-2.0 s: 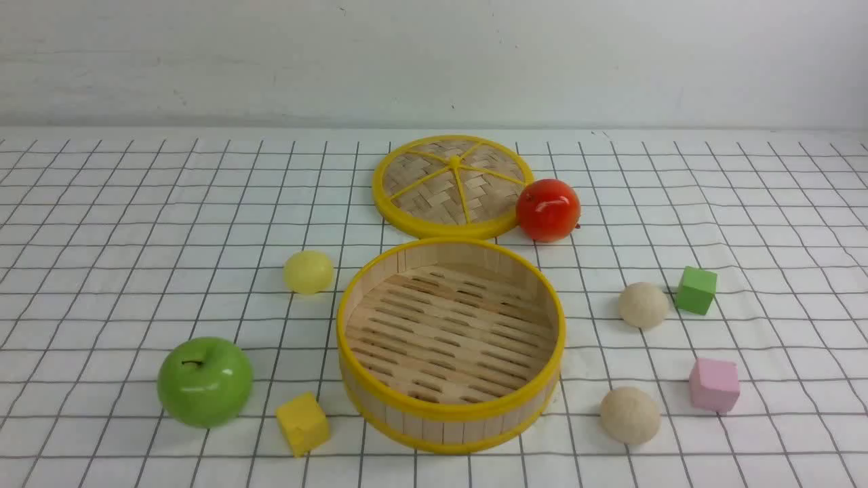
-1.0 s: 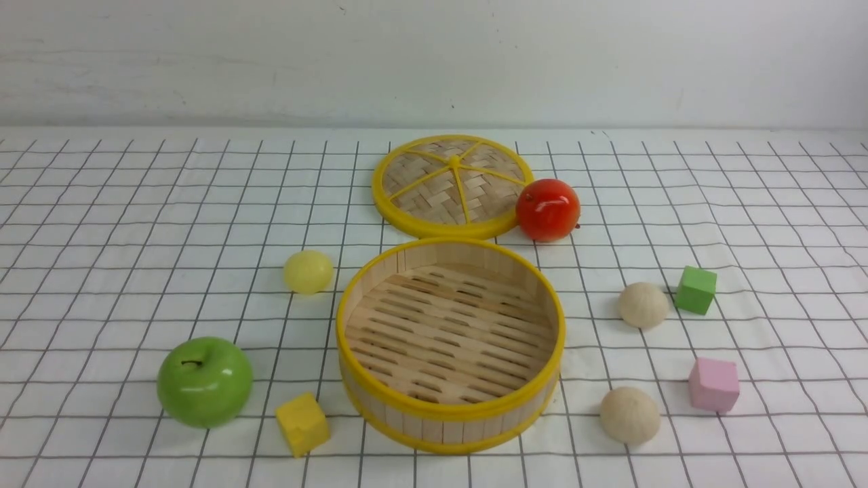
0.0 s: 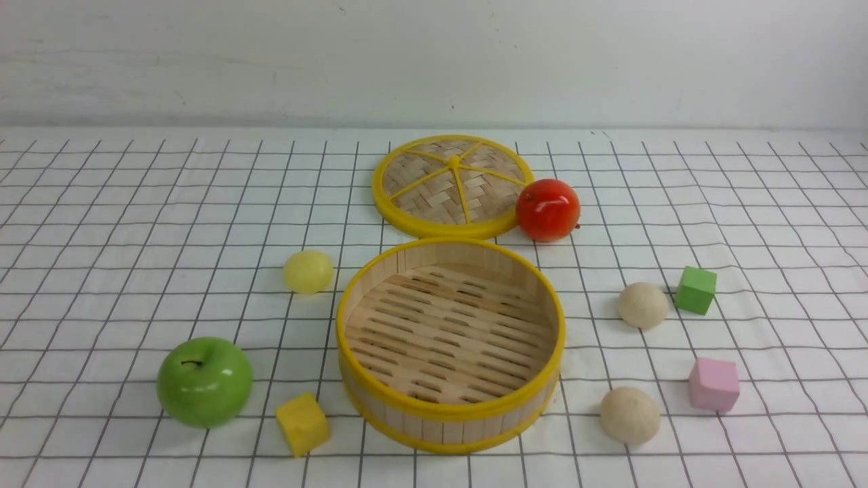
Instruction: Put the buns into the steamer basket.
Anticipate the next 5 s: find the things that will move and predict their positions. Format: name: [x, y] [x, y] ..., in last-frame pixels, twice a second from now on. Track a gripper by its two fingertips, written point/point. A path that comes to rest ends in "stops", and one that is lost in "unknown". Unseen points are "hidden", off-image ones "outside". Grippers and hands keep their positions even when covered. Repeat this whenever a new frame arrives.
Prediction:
yellow bun: [308, 272] [308, 272] [308, 272] [309, 271] [312, 261] [315, 251] [391, 268] [428, 298] [438, 301] stops
robot's left gripper: outside [73, 331]/[106, 313] [232, 232]/[257, 224] [294, 243]/[318, 239] [304, 266]/[326, 264] [311, 250]/[311, 250] [420, 266]/[420, 266] [410, 285]/[428, 287] [381, 102]/[452, 94] [112, 269]/[159, 271] outside

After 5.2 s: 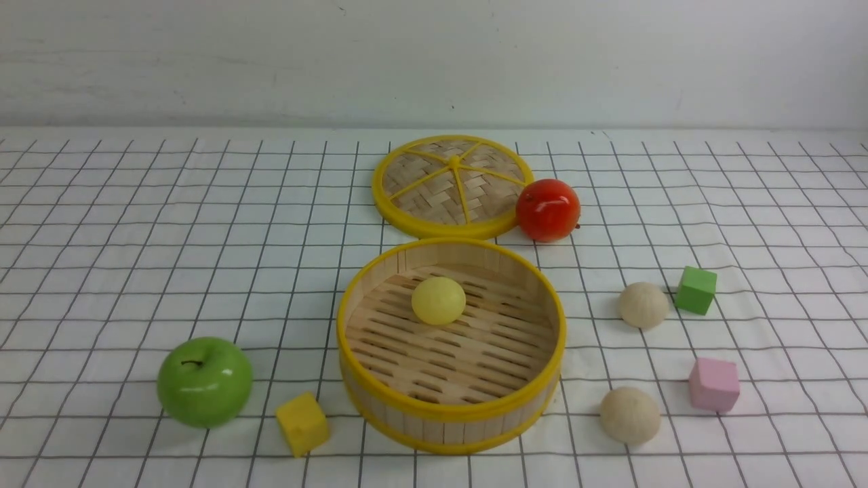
robot's right gripper: outside outside outside outside outside outside outside outside [782, 215]/[815, 219] [634, 247]/[659, 249] [625, 278]/[656, 279]

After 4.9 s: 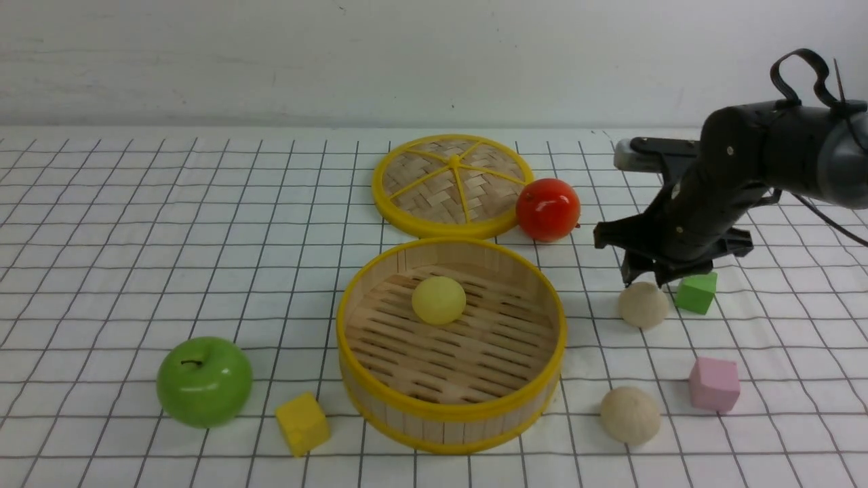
white bun: [643, 305] [598, 297] [553, 289] [516, 285] [510, 300] [510, 300] [510, 300] [510, 300] [510, 300] hidden hidden
white bun: [629, 415] [629, 415] [629, 415] [629, 415] [629, 415] [629, 415] [629, 415] [630, 410] [615, 362] [535, 326] [469, 361]
robot's right gripper: [624, 276]/[655, 277] [633, 293]/[647, 293] [619, 249]/[622, 249] [504, 277]/[510, 275] [489, 270]/[538, 261] [614, 311]/[679, 297] [622, 391]/[666, 386] [628, 403]/[642, 402] [623, 343]/[625, 343] [482, 325]/[483, 325] [453, 358]/[487, 347]

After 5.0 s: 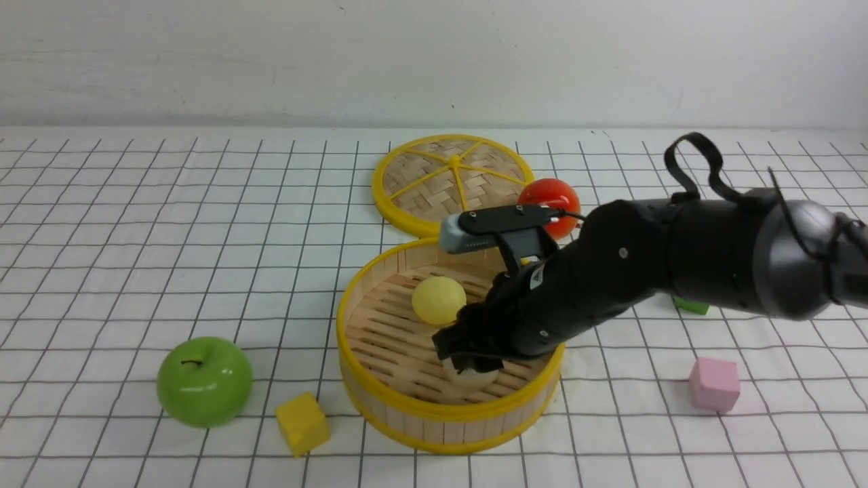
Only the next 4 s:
robot's right gripper: [454, 358]/[483, 349] [599, 356]/[631, 336] [761, 436]/[761, 436] [841, 340]/[842, 340] outside outside stops

